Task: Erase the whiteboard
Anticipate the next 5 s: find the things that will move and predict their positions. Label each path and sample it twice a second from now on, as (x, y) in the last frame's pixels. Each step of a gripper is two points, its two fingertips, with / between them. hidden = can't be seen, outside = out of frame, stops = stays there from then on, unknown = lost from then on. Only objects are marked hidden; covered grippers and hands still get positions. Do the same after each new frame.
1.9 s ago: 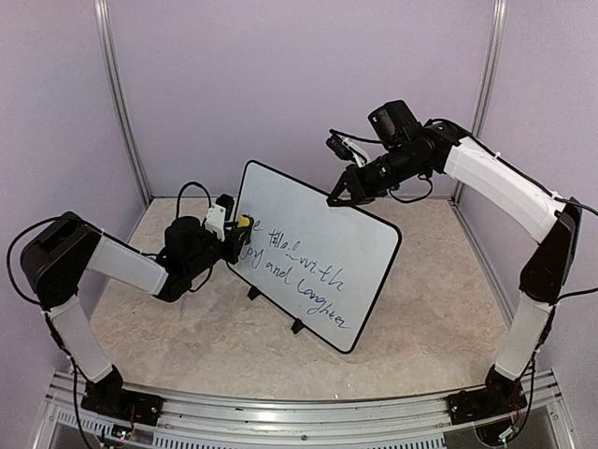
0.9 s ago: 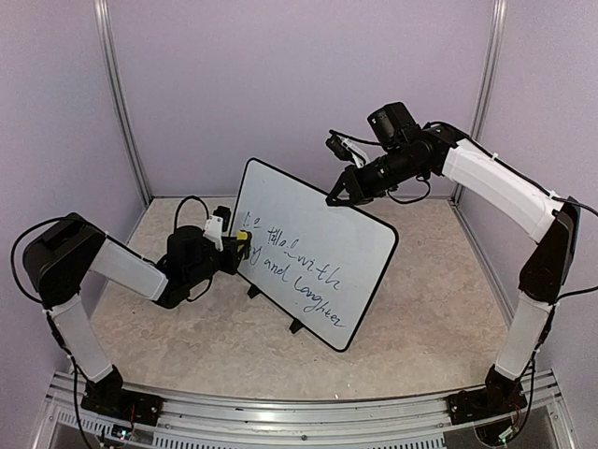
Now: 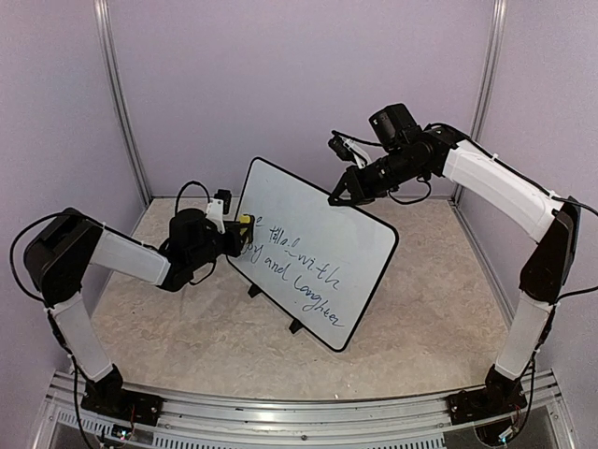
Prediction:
yellow and black eraser: (246, 228) (248, 230) (246, 234) (250, 226) (259, 214) (264, 223) (267, 196) (259, 219) (259, 209) (267, 221) (271, 224)
robot's left gripper: (243, 224)/(251, 226) (245, 227)/(253, 228) (252, 204)/(259, 204) (245, 233)/(251, 233) (262, 205)/(269, 204) (261, 226)/(269, 225) (264, 192)/(272, 191) (256, 220)/(263, 219) (257, 206)/(264, 205) (265, 220)/(272, 219) (272, 225)/(280, 225)

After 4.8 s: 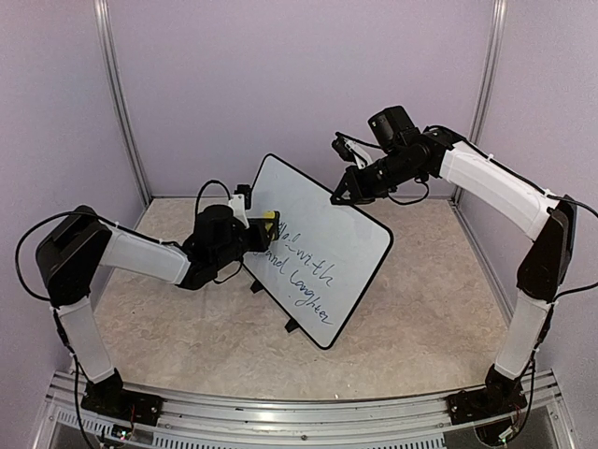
yellow and black eraser: (271, 224) (270, 222) (263, 219) (279, 224) (278, 221) (269, 218) (279, 235) (286, 241) (278, 230) (281, 232) (297, 245)
robot's left gripper: (269, 224)/(277, 223) (272, 224)/(280, 225) (259, 217)/(267, 217) (280, 222)/(288, 224) (277, 219)/(285, 221) (267, 218)/(275, 221) (277, 232)/(285, 236) (284, 237)/(292, 242) (273, 224)/(281, 228) (282, 230)/(290, 234) (296, 242)/(304, 248)

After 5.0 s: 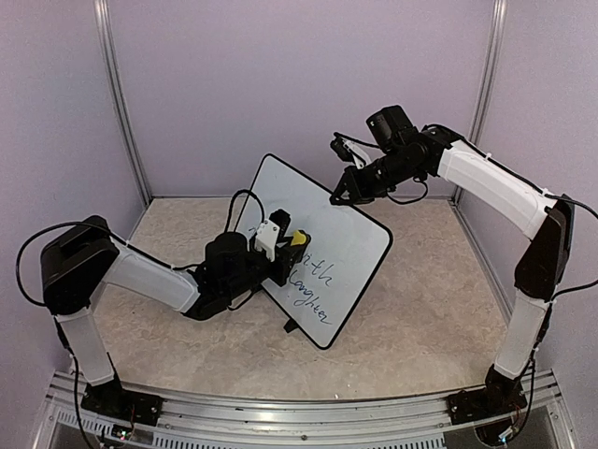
yellow and black eraser: (298, 246) (279, 236) (280, 241) (294, 255) (304, 261) (289, 244) (299, 251) (302, 256) (297, 256) (292, 256) (292, 256)
robot's left gripper: (296, 242)/(304, 248) (268, 226)/(276, 231) (277, 237)/(285, 242) (292, 251)/(300, 256) (305, 258)/(313, 264) (283, 237)/(290, 242) (297, 248)/(304, 253) (314, 263)/(320, 270) (319, 270)/(325, 277) (291, 251)/(301, 255) (287, 251)/(297, 255)

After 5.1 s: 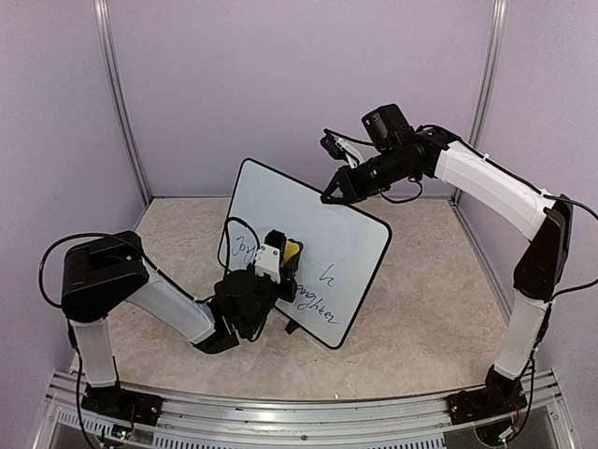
yellow and black eraser: (292, 256) (308, 267) (323, 268) (334, 277) (334, 276) (320, 272) (321, 275) (324, 291) (338, 273) (320, 241) (325, 264)
robot's left gripper: (288, 252)/(298, 255) (305, 263)/(315, 268) (319, 261)/(330, 266) (331, 272)/(341, 277) (330, 270)/(340, 275) (315, 267)/(325, 271) (317, 272)/(327, 276) (321, 286)/(331, 291) (334, 266)/(345, 271) (312, 233)/(323, 237) (314, 246)/(324, 250)

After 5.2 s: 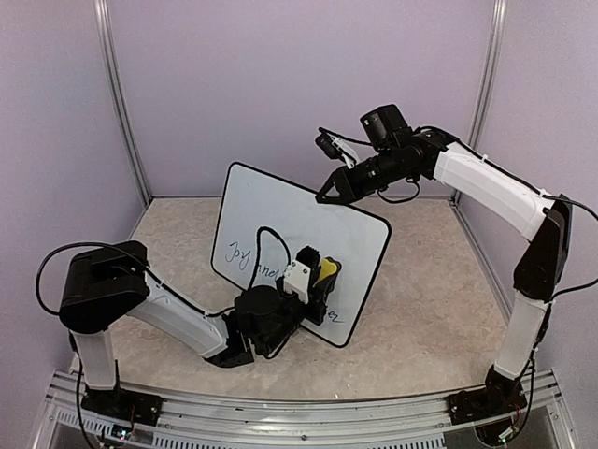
yellow and black eraser: (327, 275) (326, 280) (326, 285) (324, 292) (321, 302) (334, 294) (347, 286) (354, 286) (353, 295) (354, 290) (353, 287)
robot's left gripper: (324, 270)/(334, 275) (324, 273)/(334, 278) (317, 264)/(328, 268) (325, 282)/(336, 287) (317, 297)/(327, 302) (321, 293)/(332, 298) (331, 276)/(342, 281) (354, 284)/(364, 290) (350, 296)/(360, 303) (349, 280)/(360, 286) (348, 277)/(359, 283)

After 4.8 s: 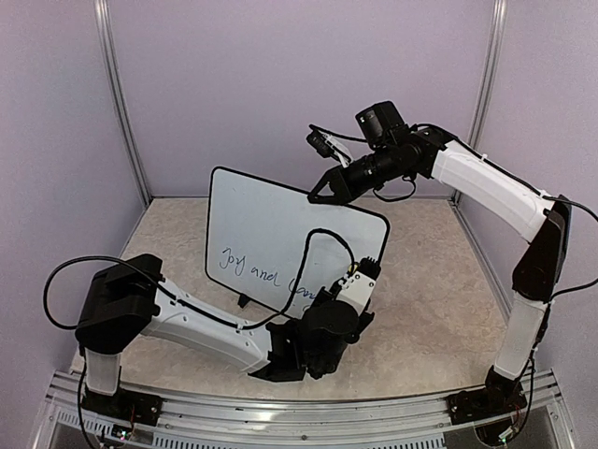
yellow and black eraser: (355, 282) (349, 296) (350, 297) (354, 294) (360, 287) (327, 270) (287, 265) (260, 265) (214, 262) (208, 255) (220, 249)
robot's left gripper: (349, 274)/(360, 280) (343, 289)/(354, 294) (347, 288)/(358, 295) (352, 286)/(362, 293) (355, 280)/(366, 286) (318, 253)/(329, 257) (280, 259)/(291, 261) (264, 265)/(274, 268) (210, 260)/(219, 261) (202, 252)/(210, 252) (216, 242)/(224, 243)

